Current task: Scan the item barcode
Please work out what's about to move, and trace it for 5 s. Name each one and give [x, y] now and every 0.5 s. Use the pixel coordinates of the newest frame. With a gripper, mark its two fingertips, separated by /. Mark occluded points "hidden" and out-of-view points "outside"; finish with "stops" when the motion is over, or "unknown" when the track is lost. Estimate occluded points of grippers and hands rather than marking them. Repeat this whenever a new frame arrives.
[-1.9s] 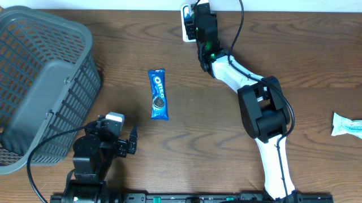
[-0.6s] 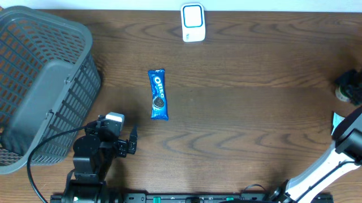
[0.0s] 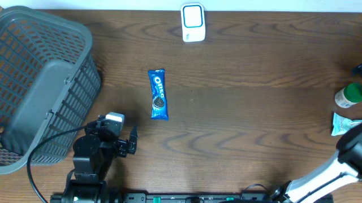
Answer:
blue Oreo packet: [158, 95] [158, 95] [158, 95] [158, 95] [158, 95] [163, 99] [181, 110] [205, 119] [211, 126] [206, 127] [202, 142]
robot's left gripper: [106, 117]/[135, 125] [106, 117]/[135, 125] [106, 117]/[135, 125] [107, 120]/[136, 128] [108, 125]/[136, 133] [108, 125]/[136, 133] [108, 125]/[136, 133] [108, 125]/[136, 133] [108, 128]/[136, 135] stops
robot's right gripper: [356, 75]/outside [283, 48]/[307, 68] [174, 66]/[201, 71] [161, 85]/[187, 86] [152, 89]/[176, 90] [158, 89]/[162, 89] [185, 105]/[185, 105] [205, 111]/[205, 111] [212, 118]/[212, 118] [210, 122]/[210, 122] [208, 149]/[208, 149]

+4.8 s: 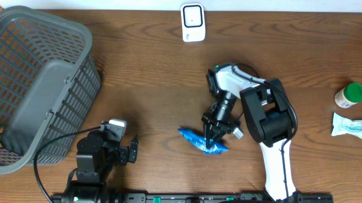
blue Oreo packet: [203, 142] [201, 141] [196, 124] [198, 96] [199, 68] [202, 26] [210, 17] [196, 15] [198, 12] [223, 19] [274, 36]
robot's right gripper: [207, 148]/[207, 148] [207, 146]/[207, 146] [195, 134]/[195, 134] [186, 116]/[186, 116] [197, 77]/[197, 77] [202, 19]/[202, 19] [213, 4]/[213, 4] [206, 2]/[206, 2] [209, 7]/[209, 7] [215, 12]/[215, 12] [269, 19]/[269, 19]

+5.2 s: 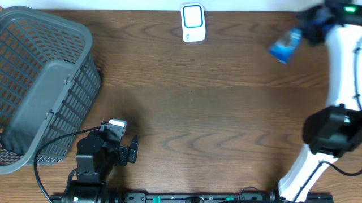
blue Oreo packet: [291, 41] [337, 70] [335, 76] stops
robot's right gripper: [309, 32]/[309, 32] [349, 58]/[349, 59] [349, 60]/[353, 72] [307, 11]/[319, 22] [292, 26]/[325, 46] [315, 11]/[360, 24] [337, 71]/outside [298, 102]/[338, 105] [285, 105]/[319, 111] [280, 113]/[311, 120] [280, 113]/[311, 120]

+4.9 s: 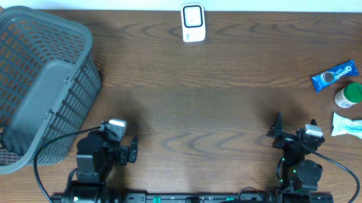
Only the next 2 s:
robot's left gripper: [108, 129]/[136, 136] [107, 119]/[136, 127] [106, 113]/[136, 120] [102, 113]/[133, 118] [98, 115]/[129, 116]

